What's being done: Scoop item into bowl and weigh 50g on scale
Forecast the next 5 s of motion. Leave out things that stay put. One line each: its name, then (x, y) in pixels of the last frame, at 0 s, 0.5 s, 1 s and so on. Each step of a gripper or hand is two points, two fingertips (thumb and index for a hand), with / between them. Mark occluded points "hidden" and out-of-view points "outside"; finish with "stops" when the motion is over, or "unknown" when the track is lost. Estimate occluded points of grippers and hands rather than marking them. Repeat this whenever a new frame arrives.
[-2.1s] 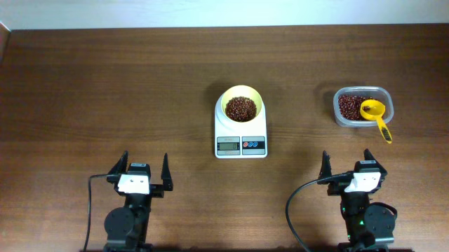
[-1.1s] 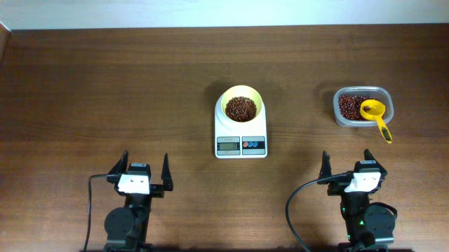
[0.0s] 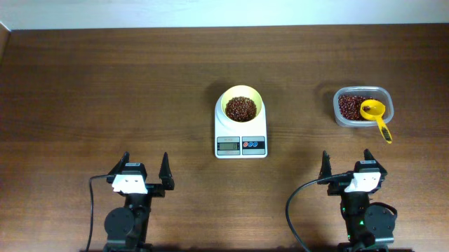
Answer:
yellow measuring scoop: (375, 116) (375, 116) (375, 116) (375, 116) (375, 116) (377, 112) (384, 89) hidden hidden hidden hidden
pale yellow bowl: (241, 104) (241, 104) (241, 104) (241, 104) (241, 104) (241, 104) (241, 104) (242, 104) (271, 104) (376, 100) (357, 92)
portion of red beans: (241, 109) (241, 109) (241, 109) (241, 109) (241, 109) (241, 109) (241, 109) (241, 109) (269, 108) (370, 106) (361, 109)
human hand: outside outside outside outside outside (397, 131)/(391, 141) (405, 102)/(407, 111) outside (281, 109)/(284, 103) (379, 100)/(377, 88) (376, 93)/(370, 75)

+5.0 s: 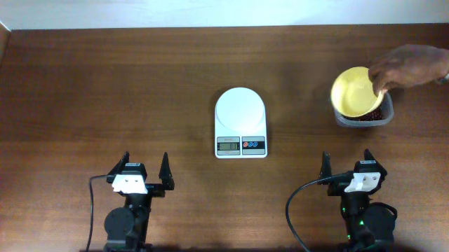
yellow measuring scoop: hidden hidden (375, 241) (204, 131) (179, 149) (176, 141) stops
pale yellow bowl: (357, 92) (239, 100) stops
human hand: (376, 93)/(370, 75) (253, 109)/(257, 104) (343, 190)/(339, 180) (218, 117)/(212, 112) (194, 129)/(187, 142) (196, 139)/(191, 150) (205, 144)/(191, 138) (213, 152)/(195, 136) outside outside outside

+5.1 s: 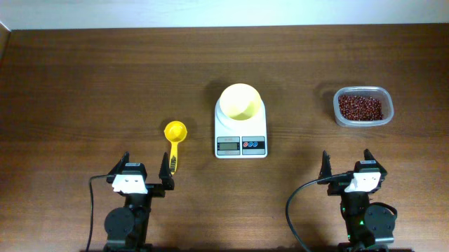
robot's left gripper: (129, 153)/(165, 153) (129, 153)/(165, 153) (129, 153)/(165, 153) (129, 153)/(165, 154) (129, 153)/(165, 154) (129, 153)/(165, 154) (129, 153)/(165, 154) (129, 153)/(166, 154) (128, 140)/(170, 150) (146, 142)/(180, 147) (147, 164)/(175, 153)

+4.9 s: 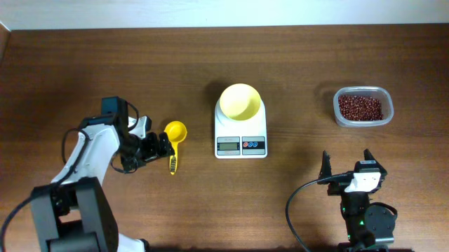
robot's left gripper: (146, 164)/(174, 153) (151, 158)/(179, 149) (152, 159)/(180, 151) (152, 159)/(180, 151) (152, 159)/(180, 151) (164, 150)/(192, 147) (171, 152)/(193, 149) (174, 155)/(191, 153) (178, 156)/(188, 155) (177, 154)/(190, 152) (176, 151)/(182, 149)

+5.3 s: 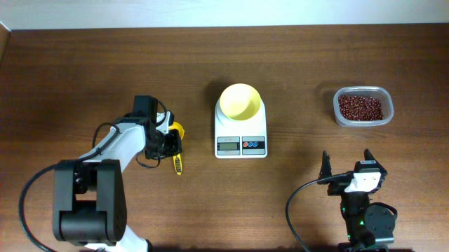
yellow measuring scoop: (175, 141) (174, 136) (187, 115) (203, 105) (225, 105) (253, 104) (278, 110) (303, 117) (312, 121) stops
robot's left gripper: (177, 152)/(181, 151) (181, 156)/(183, 155) (184, 133)/(184, 133) (213, 114)/(213, 114) (230, 118)/(230, 118) (259, 120)/(259, 120) (287, 96)/(287, 96) (313, 119)/(313, 119) (327, 129)/(327, 129) (327, 131)/(327, 131) (325, 132)/(325, 132)
robot's right gripper: (326, 152)/(364, 151) (326, 152)/(364, 151) (326, 152)/(364, 151) (326, 152)/(364, 151) (294, 173)/(320, 150) (309, 166)/(326, 147) (334, 157)/(319, 152) (341, 161)/(319, 157) (332, 156)/(321, 156) stops

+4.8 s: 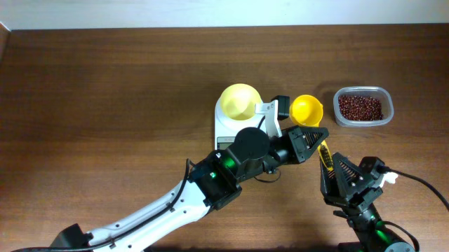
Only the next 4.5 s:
yellow measuring scoop: (311, 123) (311, 123) (316, 128) (315, 127) (315, 127) (317, 126) (332, 120) (339, 132) (338, 130) (338, 108)
robot's left gripper: (325, 132)/(325, 132) (326, 133)/(326, 133) (330, 137)/(330, 137) (330, 136)/(330, 136) (330, 136)/(330, 136) (322, 138)/(339, 135) (317, 148)/(343, 149) (284, 159)/(306, 174) (230, 138)/(257, 149) (211, 130)/(214, 131)
robot's right gripper: (334, 155)/(323, 155) (333, 155)/(324, 155) (333, 155)/(325, 155) (333, 154)/(326, 154) (330, 155)/(326, 155) (326, 155)/(326, 155) (339, 146)/(338, 146) (337, 160)/(337, 160) (336, 160)/(337, 160) (342, 141)/(342, 141)

